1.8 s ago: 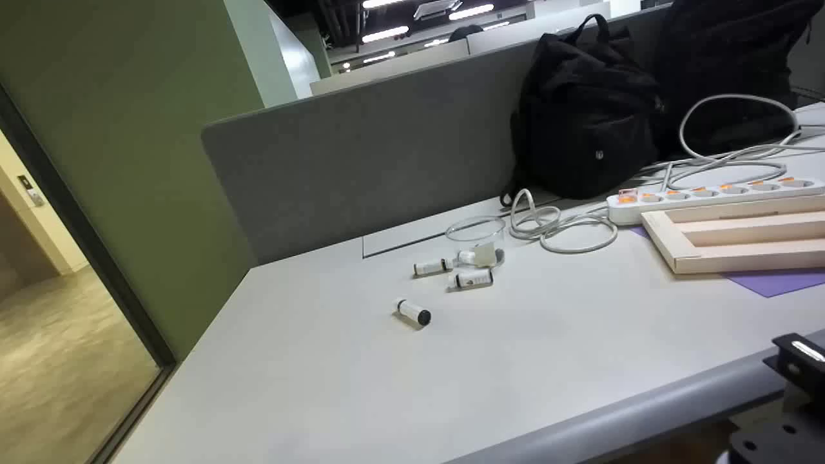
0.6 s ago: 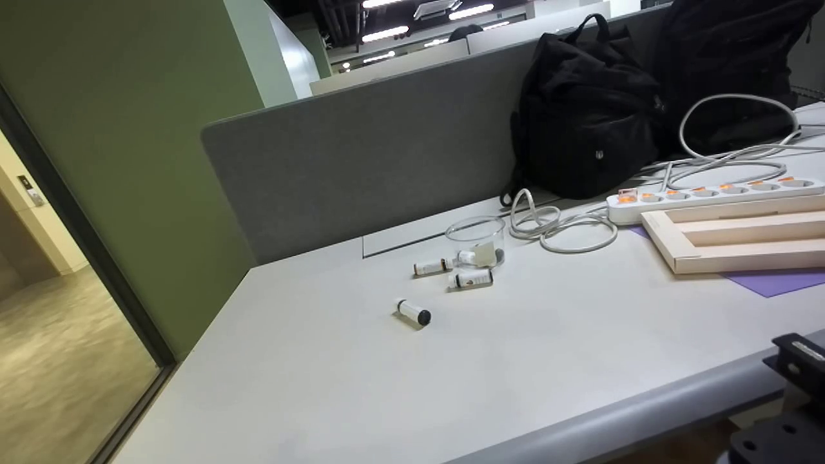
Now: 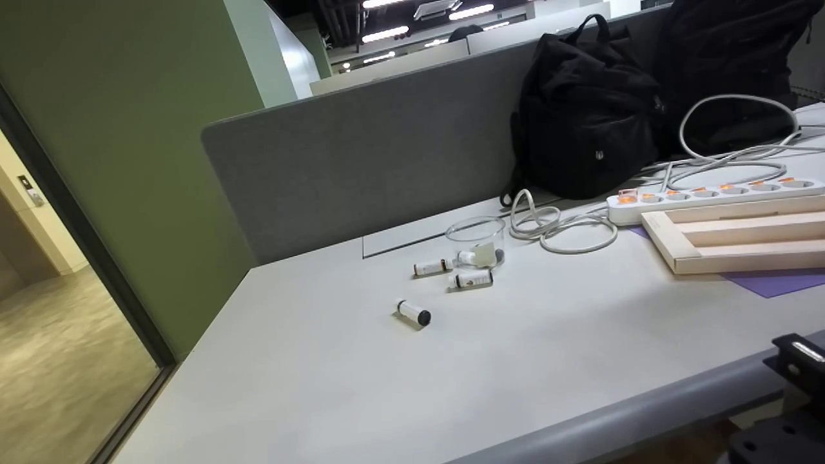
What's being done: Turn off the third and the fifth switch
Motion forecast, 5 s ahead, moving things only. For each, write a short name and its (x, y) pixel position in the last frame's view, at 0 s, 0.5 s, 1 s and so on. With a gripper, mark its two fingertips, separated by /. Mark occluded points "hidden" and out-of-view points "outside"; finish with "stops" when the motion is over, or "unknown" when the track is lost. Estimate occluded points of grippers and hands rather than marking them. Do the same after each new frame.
gripper: outside outside (735, 15)/(705, 15) (724, 69)/(721, 69) (719, 70)/(719, 70) (716, 112)/(716, 112) (722, 144)/(721, 144) (733, 157)/(732, 157) (737, 169)/(736, 169) (737, 180)/(736, 180) (736, 184)/(735, 184)

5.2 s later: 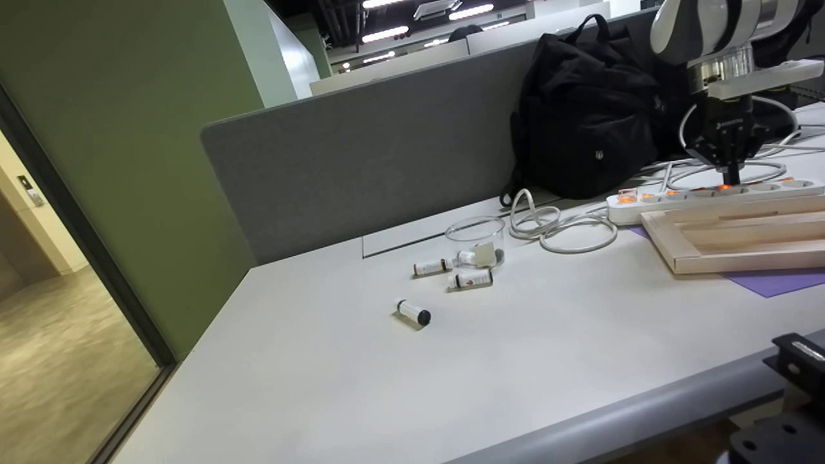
gripper: (733, 184)/(733, 184) (729, 184)/(729, 184) (727, 183)/(727, 183) (713, 189)/(713, 189) (679, 180)/(679, 180) (664, 174)/(664, 174) (672, 179)/(672, 179) (672, 188)/(671, 188) stops

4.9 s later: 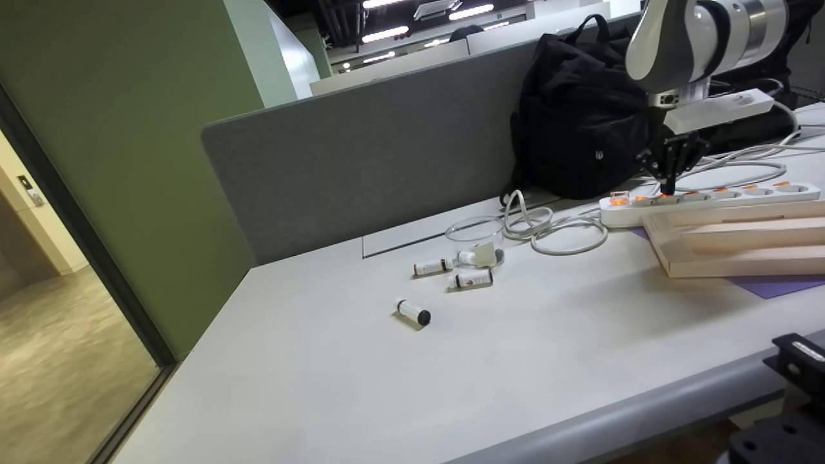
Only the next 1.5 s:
gripper: (667, 192)/(667, 192) (664, 192)/(664, 192) (655, 194)/(655, 194) (626, 178)/(626, 178)

